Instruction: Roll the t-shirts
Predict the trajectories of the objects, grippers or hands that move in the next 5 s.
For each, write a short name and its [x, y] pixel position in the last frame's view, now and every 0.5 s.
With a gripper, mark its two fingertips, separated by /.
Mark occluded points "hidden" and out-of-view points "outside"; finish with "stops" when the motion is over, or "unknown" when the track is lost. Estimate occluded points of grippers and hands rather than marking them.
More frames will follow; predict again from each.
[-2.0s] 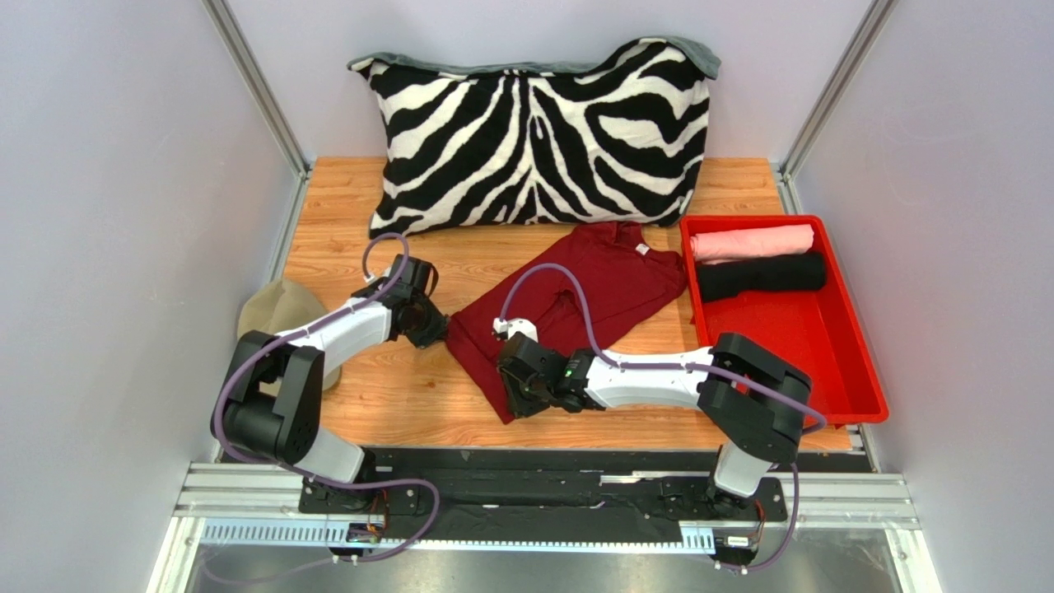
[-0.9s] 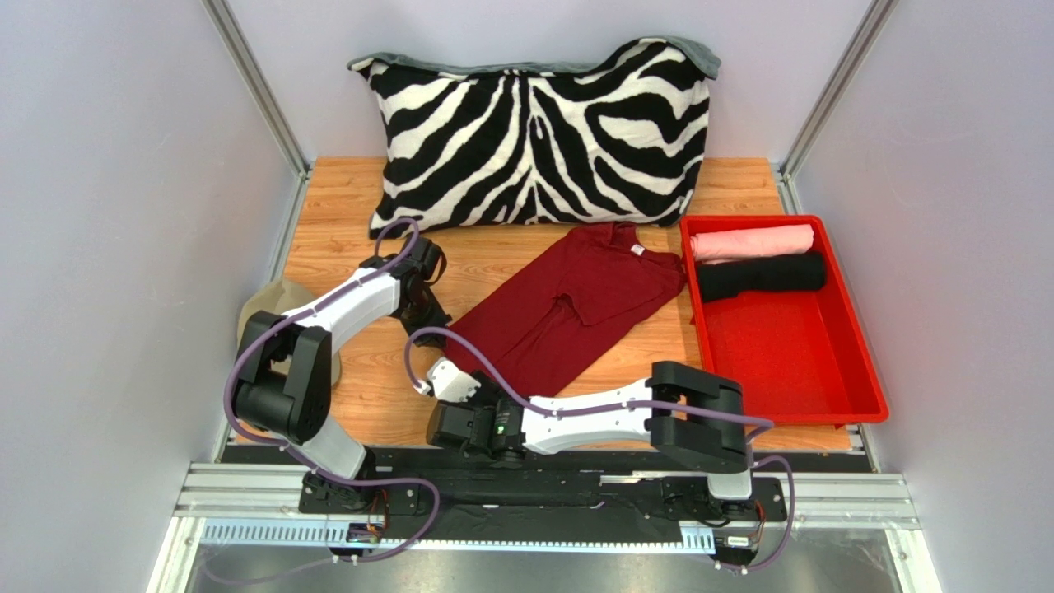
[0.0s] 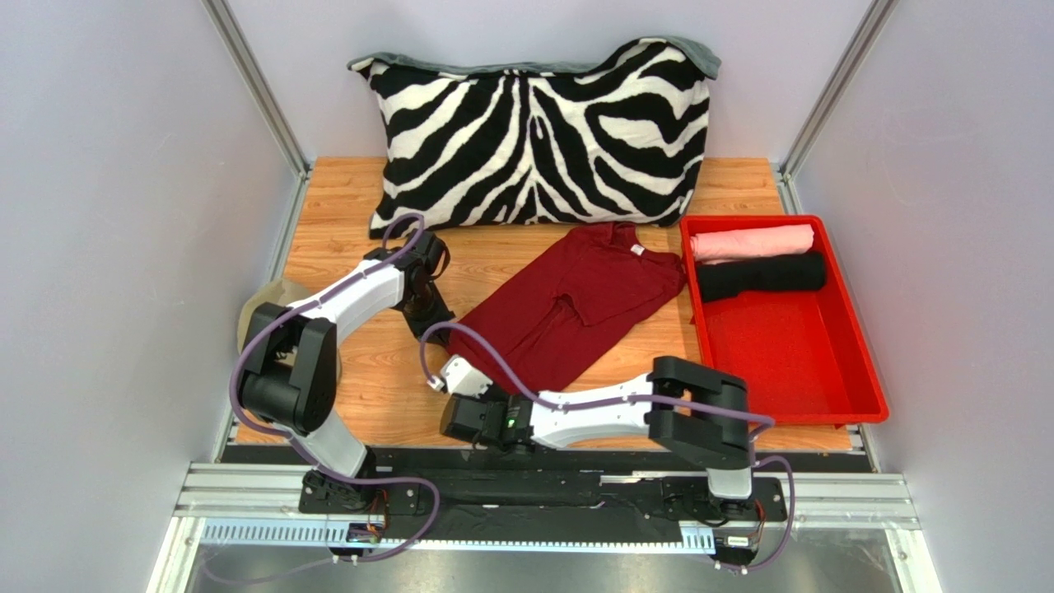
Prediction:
robot's left gripper: [445, 342]/[445, 342] [448, 337]/[464, 328] [454, 362]/[470, 350] [466, 347]/[466, 347] [464, 352]/[464, 352] [463, 354]/[463, 354] [463, 353]/[463, 353] [463, 353]/[463, 353] [455, 349]/[469, 343] [469, 351]/[470, 351] [484, 350]/[484, 350]
robot's right gripper: [501, 405]/[505, 401] [505, 404]/[508, 402] [502, 405]/[504, 404] [500, 406]/[517, 399] [465, 402]/[491, 378] [488, 400]/[505, 380] [481, 410]/[499, 387] [497, 406]/[507, 393] [508, 394]/[512, 391] stops

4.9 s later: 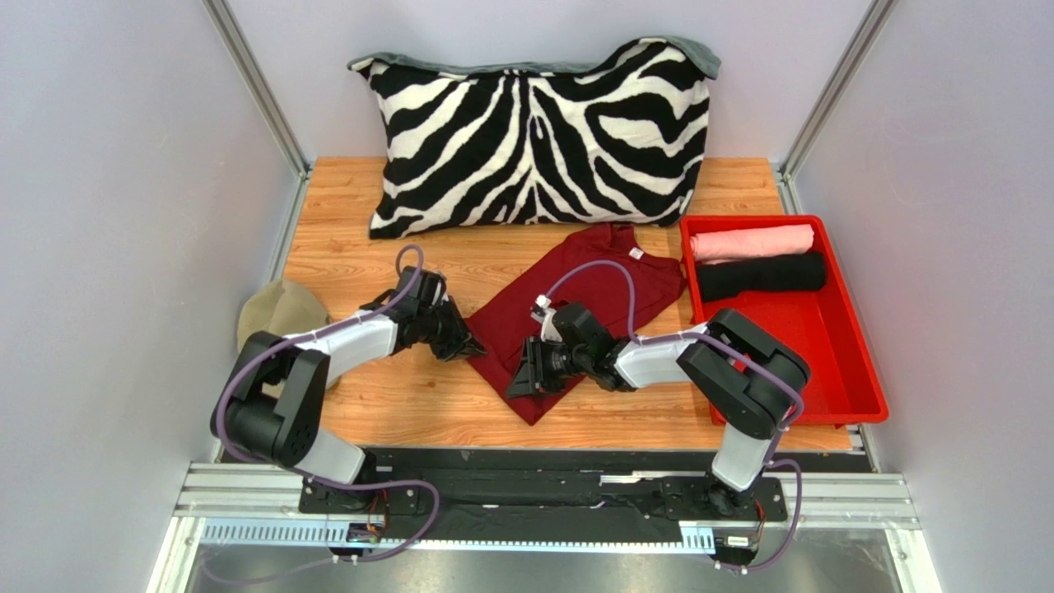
robot's left gripper: [484, 350]/[484, 350] [487, 344]/[487, 344] [487, 345]/[487, 345] [487, 344]/[487, 344] [487, 345]/[487, 345] [488, 345]/[488, 345] [488, 345]/[488, 345] [487, 345]/[487, 345] [487, 345]/[487, 345] [476, 329]/[490, 320] [474, 359]/[492, 346]
robot's right gripper: [505, 394]/[512, 394] [518, 393]/[534, 393] [528, 407]/[540, 405] [534, 406]/[538, 407] [532, 394]/[552, 387] [505, 402]/[522, 381] [505, 406]/[520, 381] [511, 399]/[527, 376] [515, 391]/[526, 377] [515, 385]/[524, 379] [514, 388]/[520, 386]

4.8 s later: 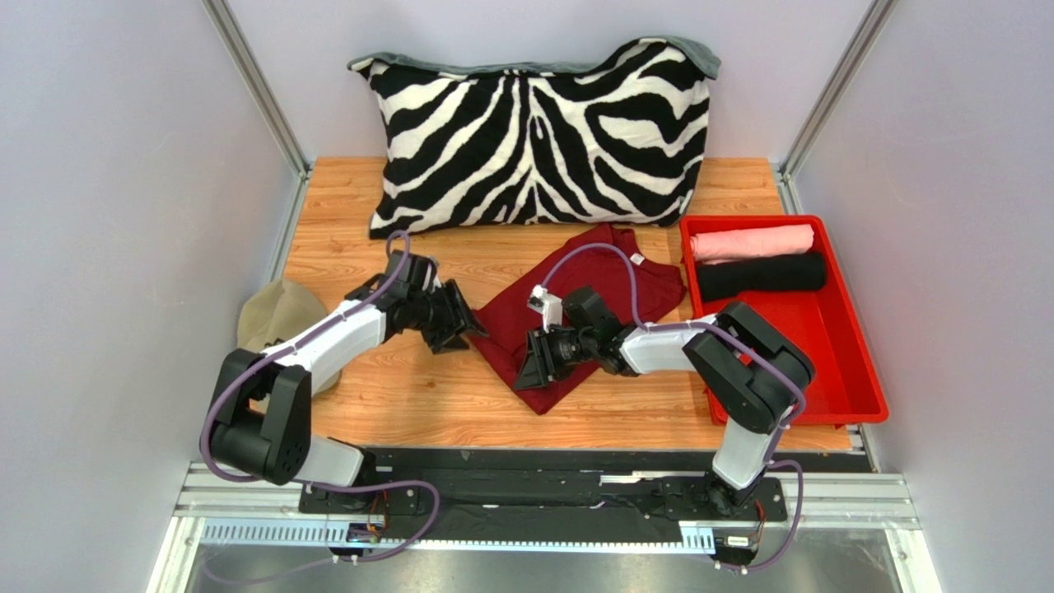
robot's left gripper: [469, 346]/[486, 334] [486, 355]/[499, 346] [484, 355]/[484, 355] [477, 368]/[477, 368] [476, 369]/[476, 369] [469, 357]/[490, 347] [482, 371]/[491, 365] [493, 363]/[501, 357] stops
robot's right gripper: [514, 386]/[521, 384] [515, 389]/[521, 388] [509, 401]/[526, 393] [493, 408]/[519, 385] [500, 400]/[504, 394] [506, 399]/[509, 397] [505, 392]/[506, 392] [505, 390]/[516, 392] [524, 400]/[541, 398] [534, 415]/[537, 415] [537, 413]/[554, 411]

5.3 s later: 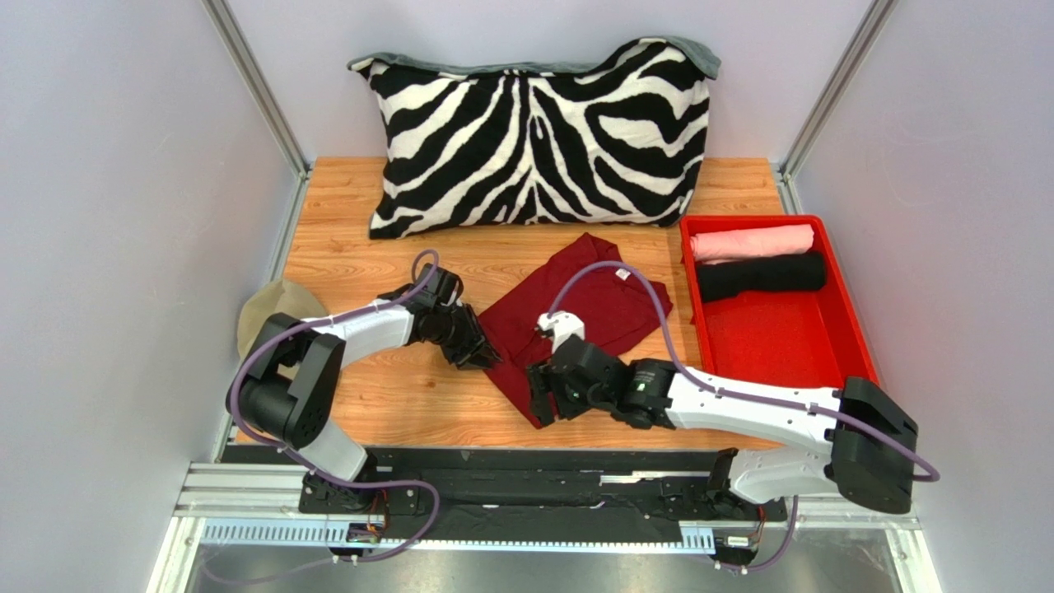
dark red t-shirt: [570, 326] [570, 326] [570, 326] [570, 326] [572, 324] [575, 323] [568, 332] [553, 345] [552, 347] [554, 345] [557, 341]
robot's left gripper: [492, 366]/[500, 359] [494, 366]/[502, 360] [493, 366]/[502, 360] [493, 366]/[502, 360] [477, 352]/[497, 340] [484, 364]/[504, 350] [498, 360]/[499, 358] [477, 379]/[479, 378] [475, 383]/[476, 382] [466, 364]/[491, 352] [477, 377]/[500, 364]
robot's right gripper: [532, 408]/[559, 394] [505, 417]/[523, 390] [515, 412]/[529, 386] [521, 402]/[530, 388] [522, 397]/[533, 389] [525, 387]/[534, 386] [523, 391]/[538, 389] [494, 415]/[520, 392] [497, 412]/[505, 403] [515, 396]/[521, 393] [515, 390]/[519, 390]

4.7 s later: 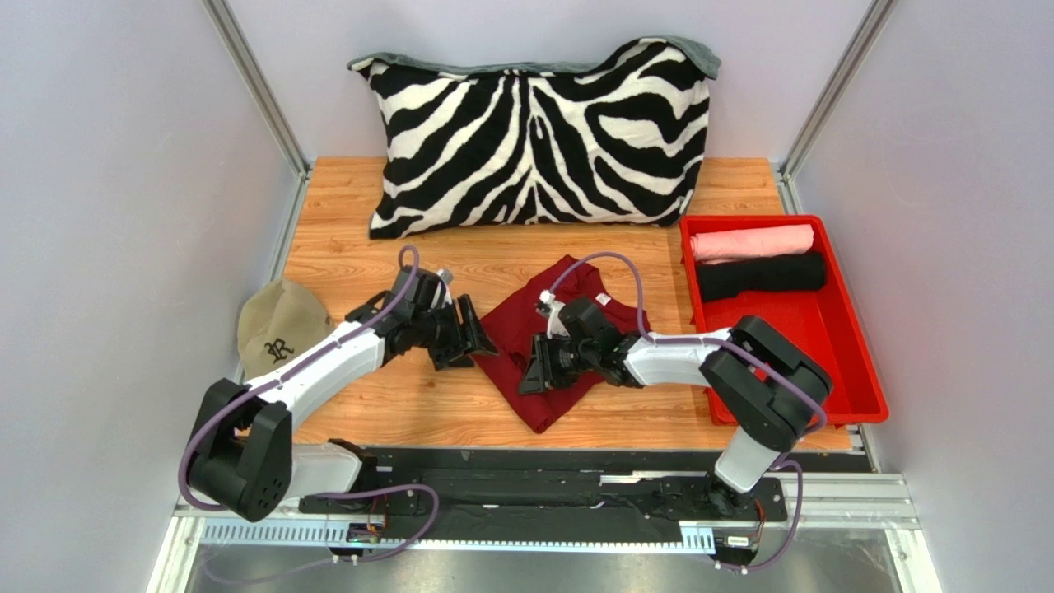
dark red t-shirt: [557, 341] [558, 341] [552, 345] [548, 348] [549, 348] [555, 341] [558, 338] [557, 339] [557, 339] [560, 339] [547, 361]
robot's left gripper: [474, 363]/[496, 352] [483, 370]/[504, 356] [485, 365]/[488, 363] [476, 376]/[479, 374] [476, 378]/[480, 376] [476, 353]/[498, 344] [486, 370]/[505, 358] [499, 357]/[515, 345] [492, 347]/[510, 335] [502, 337]/[515, 330] [485, 362]/[486, 361]
robot's right gripper: [518, 391]/[522, 390] [515, 390]/[519, 390] [512, 402]/[535, 394] [489, 431]/[511, 402] [511, 423]/[520, 408] [529, 396]/[540, 391] [533, 388]/[539, 390] [533, 387]/[539, 390] [535, 387]/[540, 390] [536, 388]/[542, 390] [507, 395]/[535, 381]

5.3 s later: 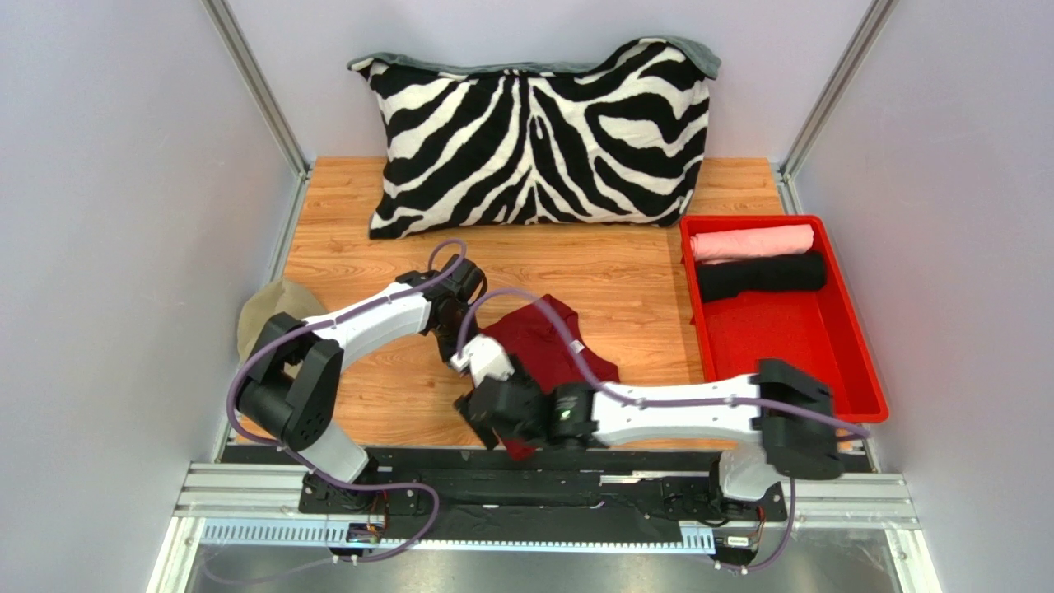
dark red t-shirt: [540, 372] [540, 372] [540, 361] [539, 354] [543, 354] [540, 360] [522, 393] [520, 397] [523, 393] [529, 386] [530, 389]
robot's left gripper: [479, 371]/[481, 371] [478, 375]/[482, 374] [469, 359]/[493, 352] [482, 384]/[505, 370] [493, 358]/[513, 345] [493, 358]/[497, 355] [473, 390]/[479, 388] [470, 395]/[476, 393] [473, 392]/[479, 390] stops
robot's right gripper: [482, 420]/[510, 394] [503, 437]/[519, 413] [533, 414]/[552, 402] [527, 401]/[538, 401] [526, 400]/[535, 403] [518, 400]/[539, 396] [478, 429]/[511, 397] [494, 437]/[504, 425] [521, 411]/[557, 391] [549, 411]/[589, 398] [566, 409]/[602, 402]

